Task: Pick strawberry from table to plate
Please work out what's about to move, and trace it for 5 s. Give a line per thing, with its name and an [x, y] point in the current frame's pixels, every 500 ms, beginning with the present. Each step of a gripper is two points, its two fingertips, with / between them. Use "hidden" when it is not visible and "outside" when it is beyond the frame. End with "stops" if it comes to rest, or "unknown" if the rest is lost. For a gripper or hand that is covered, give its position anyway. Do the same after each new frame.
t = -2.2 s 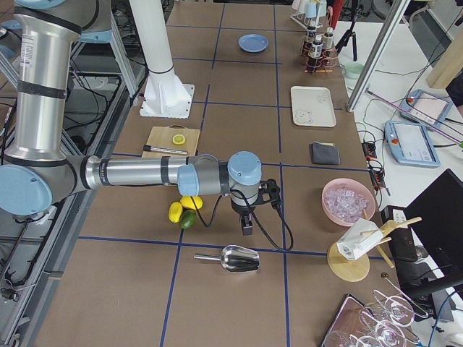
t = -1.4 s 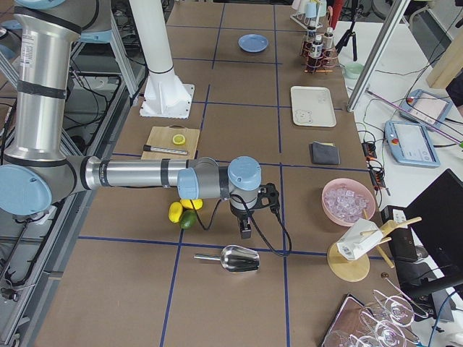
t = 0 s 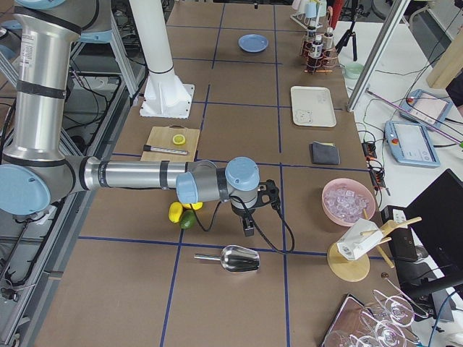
blue plate: [253, 43] [253, 43] [253, 43] [253, 43] [253, 43] [253, 43] [253, 43] [255, 44] [257, 45] [256, 56] [253, 72]
robot's left gripper: [261, 5]/[256, 9] [258, 21]/[254, 25] [256, 30]/[253, 34] [257, 32]/[253, 37] [257, 34]/[253, 38] [257, 35]/[253, 39] [256, 37]/[253, 40] [255, 38]/[254, 40] [258, 39]/[258, 39] [260, 40]/[260, 40] [254, 56]/[254, 56]
robot's right gripper: [241, 207]/[247, 230] [240, 207]/[245, 231] [239, 206]/[244, 230] [238, 202]/[243, 225] stops

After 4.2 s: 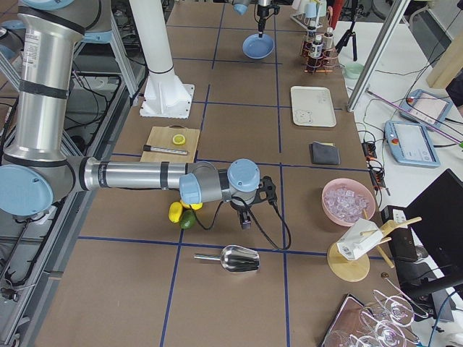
blue plate: [258, 46] [255, 62] [251, 78] [248, 93] [247, 96] [246, 99] stops
robot's left gripper: [260, 38]/[260, 38] [259, 45]/[259, 45] [251, 66]/[251, 66] [245, 86]/[245, 86] [244, 91]/[244, 91] [244, 92]/[244, 92] [244, 92]/[244, 92] [246, 87]/[247, 89] [253, 75]/[254, 76] [254, 72]/[255, 72] [255, 70]/[255, 70]
robot's right gripper: [237, 199]/[243, 222] [237, 199]/[243, 222] [237, 200]/[243, 223] [238, 199]/[244, 222] [238, 199]/[244, 222] [238, 199]/[244, 222] [238, 199]/[244, 222] [239, 195]/[245, 218] [243, 181]/[245, 203] [239, 178]/[239, 196] [235, 183]/[235, 201]

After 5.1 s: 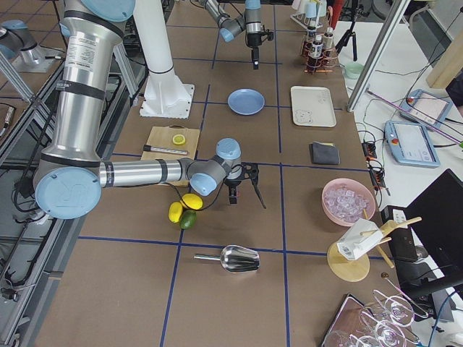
red strawberry: [235, 194] [235, 194] [235, 194] [236, 192] [240, 169] [243, 140] [245, 108] [246, 96] [247, 97] stops
robot's left gripper: [254, 70]/[255, 70] [254, 70]/[255, 70] [254, 70]/[255, 71] [254, 70]/[255, 71] [254, 69]/[255, 69] [254, 62]/[256, 62] [258, 45]/[257, 46] [259, 27]/[255, 29] stops
robot's right gripper: [235, 184]/[235, 201] [234, 188]/[234, 204] [236, 187]/[236, 202] [236, 191]/[236, 198] [239, 172]/[240, 178] [247, 133]/[247, 139] [249, 101]/[248, 107] [249, 89]/[247, 94] [249, 95]/[247, 99] [249, 98]/[247, 103] [249, 100]/[247, 104]

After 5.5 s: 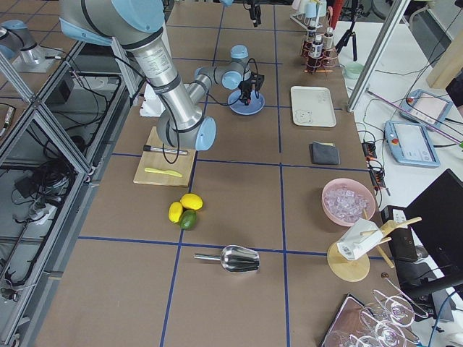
robot's left gripper: [259, 25]/[255, 27] [259, 25]/[255, 28] [259, 25]/[255, 28] [259, 25]/[255, 27] [258, 24]/[254, 26] [263, 12]/[258, 15] outside/[261, 3] outside outside outside outside
robot's right gripper: [248, 101]/[246, 105] [248, 102]/[246, 106] [248, 99]/[244, 108] [249, 92]/[243, 103] [244, 95]/[239, 109] [247, 128]/[246, 144] [248, 163]/[251, 183] [246, 191]/[249, 215] [245, 196]/[248, 221] stops

